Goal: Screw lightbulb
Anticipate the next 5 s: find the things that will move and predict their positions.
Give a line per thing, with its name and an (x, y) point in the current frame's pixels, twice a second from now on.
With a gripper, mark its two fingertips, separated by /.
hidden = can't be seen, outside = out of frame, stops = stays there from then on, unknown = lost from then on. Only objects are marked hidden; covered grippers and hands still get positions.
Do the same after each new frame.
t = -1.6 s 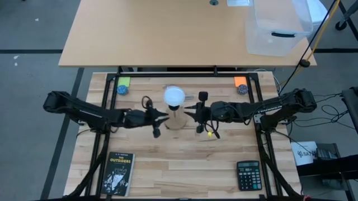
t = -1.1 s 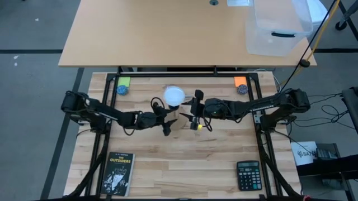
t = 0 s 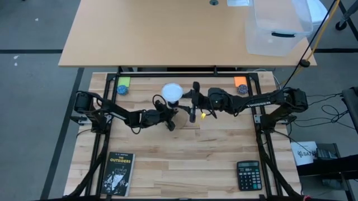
white light bulb: (172, 93) (172, 93) (172, 92) (173, 95) (175, 98) (175, 100) stops
robot's left gripper: (177, 109)/(177, 110) (177, 109)/(177, 110) (176, 109)/(177, 110) (176, 108)/(177, 109) (177, 109)/(177, 110) (178, 112)/(181, 118) (175, 113)/(178, 121) (163, 109)/(166, 118) (160, 107)/(160, 108) (163, 104)/(163, 104) (163, 100)/(163, 100)
robot's right gripper: (176, 104)/(177, 96) (171, 102)/(173, 95) (171, 99)/(173, 94) (171, 101)/(174, 95) (176, 107)/(180, 96) (187, 106)/(189, 96) (193, 108)/(194, 98) (192, 113)/(192, 103) (189, 99)/(190, 99) (187, 97)/(187, 97) (185, 97)/(185, 97)

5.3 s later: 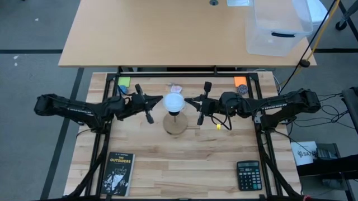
robot's left gripper: (163, 97)/(163, 97) (162, 104)/(162, 104) (165, 107)/(165, 107) (165, 103)/(165, 103) (164, 99)/(164, 99) (164, 95)/(164, 95) (164, 96)/(164, 96) (160, 100)/(160, 100) (156, 101)/(156, 102) (155, 109)/(155, 109) (161, 115)/(161, 115)
robot's right gripper: (184, 99)/(184, 99) (186, 92)/(186, 92) (182, 92)/(182, 92) (180, 94)/(180, 94) (180, 100)/(180, 100) (179, 103)/(179, 103) (181, 101)/(181, 101) (185, 106)/(185, 106) (192, 107)/(192, 106) (198, 100)/(198, 100) (194, 105)/(194, 105)

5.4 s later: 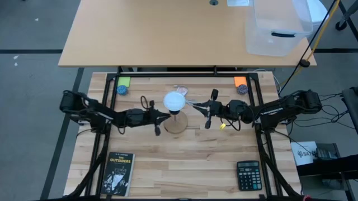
robot's left gripper: (170, 115)/(170, 116) (176, 115)/(177, 118) (177, 115)/(178, 122) (178, 115)/(178, 121) (178, 113)/(179, 120) (179, 112)/(180, 118) (179, 113)/(179, 115) (179, 113)/(179, 116) (179, 109)/(181, 117) (181, 109)/(183, 117) (182, 109)/(183, 114)

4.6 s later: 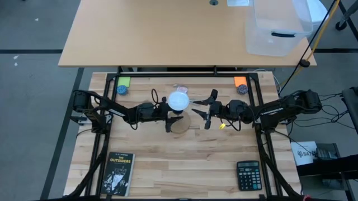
white light bulb: (178, 101) (178, 100) (178, 97) (177, 95) (177, 95) (177, 94) (177, 94) (177, 94) (176, 94) (175, 96) (175, 99)
robot's left gripper: (182, 109)/(183, 117) (182, 109)/(182, 113) (181, 108)/(182, 110) (181, 107)/(181, 109) (181, 107)/(181, 109) (180, 105)/(181, 108) (180, 105)/(181, 107) (180, 105)/(181, 107) (180, 105)/(181, 107) (180, 107)/(181, 109) (182, 112)/(182, 114)
robot's right gripper: (192, 108)/(193, 102) (191, 108)/(192, 102) (187, 109)/(189, 102) (180, 107)/(182, 101) (180, 108)/(183, 99) (179, 108)/(183, 96) (179, 105)/(183, 93) (178, 106)/(182, 94) (171, 103)/(175, 91) (171, 101)/(174, 94) (171, 106)/(172, 99)

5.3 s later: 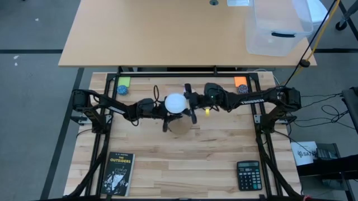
white light bulb: (176, 103) (179, 106) (178, 105) (178, 101) (177, 95) (177, 95) (175, 93) (175, 93) (175, 94) (177, 97) (178, 100)
lamp stand with round wooden base: (179, 122) (178, 124) (178, 124) (179, 121) (179, 116) (179, 116) (179, 114) (178, 114) (178, 115) (179, 117) (179, 120)
robot's left gripper: (182, 117)/(182, 119) (182, 119)/(182, 121) (182, 119)/(182, 121) (182, 113)/(182, 115) (180, 108)/(181, 110) (180, 107)/(181, 109) (179, 105)/(180, 107) (179, 105)/(180, 107) (180, 106)/(181, 108) (181, 111)/(181, 113) (181, 117)/(181, 119)
robot's right gripper: (173, 110)/(172, 103) (177, 114)/(174, 105) (188, 112)/(185, 99) (191, 104)/(191, 92) (187, 106)/(189, 94) (180, 106)/(185, 95) (170, 101)/(176, 91) (169, 101)/(174, 90) (169, 101)/(172, 94) (172, 103)/(173, 96) (174, 107)/(173, 101)

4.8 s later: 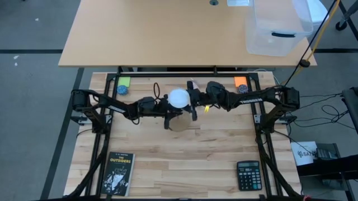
robot's right gripper: (174, 105)/(173, 99) (172, 109)/(171, 101) (174, 111)/(174, 100) (176, 112)/(176, 102) (193, 110)/(194, 100) (188, 119)/(191, 108) (177, 113)/(182, 103) (175, 105)/(180, 95) (174, 103)/(176, 96) (176, 103)/(176, 97) (174, 107)/(173, 96)

